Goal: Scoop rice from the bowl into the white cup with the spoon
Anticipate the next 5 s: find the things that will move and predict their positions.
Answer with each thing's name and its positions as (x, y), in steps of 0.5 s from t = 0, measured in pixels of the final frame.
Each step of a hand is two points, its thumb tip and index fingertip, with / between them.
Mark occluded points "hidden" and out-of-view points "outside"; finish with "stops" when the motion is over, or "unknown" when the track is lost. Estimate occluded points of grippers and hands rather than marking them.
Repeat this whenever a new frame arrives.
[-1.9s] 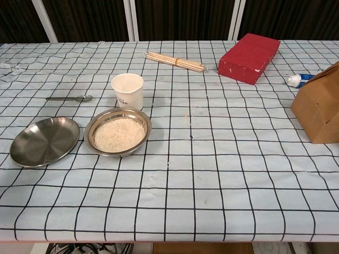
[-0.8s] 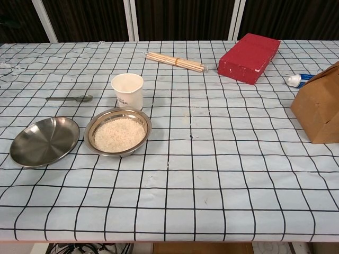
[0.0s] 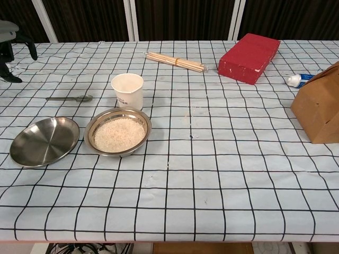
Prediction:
translucent gray plastic spoon: (71, 99) (71, 99) (71, 99) (71, 99) (71, 99) (69, 101) (72, 95) (77, 82) (87, 75) (99, 93) (101, 111)
robot hand: (21, 81)/(35, 59) (41, 94)/(48, 85) (53, 100)/(58, 93) (61, 102)/(66, 97) (61, 102)/(65, 98) (61, 103)/(65, 98) (64, 96)/(68, 92) (69, 82)/(74, 78) (79, 71)/(85, 68) (92, 81)/(99, 80) (95, 94)/(103, 93)

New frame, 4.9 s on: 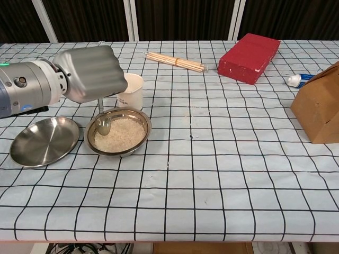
translucent gray plastic spoon: (101, 110) (100, 117) (100, 121) (105, 122) (111, 125) (114, 129) (117, 133) (119, 131) (122, 129) (115, 125) (114, 122)
robot hand: (95, 92)/(103, 91) (95, 100)/(103, 99) (96, 106)/(104, 105) (101, 108)/(110, 107) (107, 112)/(115, 111) (111, 117)/(119, 116) (112, 120)/(120, 119) (113, 118)/(121, 117) (113, 117)/(121, 114) (102, 114)/(109, 109) (101, 111)/(107, 107)

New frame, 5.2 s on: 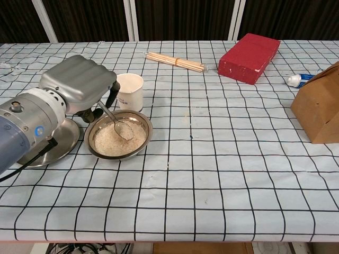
translucent gray plastic spoon: (114, 120) (112, 105) (112, 72) (103, 57) (107, 59) (116, 65) (122, 66) (126, 63) (117, 59) (67, 70) (38, 111)
robot hand: (101, 111)/(108, 106) (99, 97)/(104, 92) (98, 67)/(103, 61) (89, 52)/(94, 47) (93, 52)/(98, 47) (104, 55)/(110, 51) (113, 55)/(120, 52) (121, 51)/(129, 49) (109, 45)/(117, 43) (53, 63)/(59, 58) (24, 107)/(29, 101)

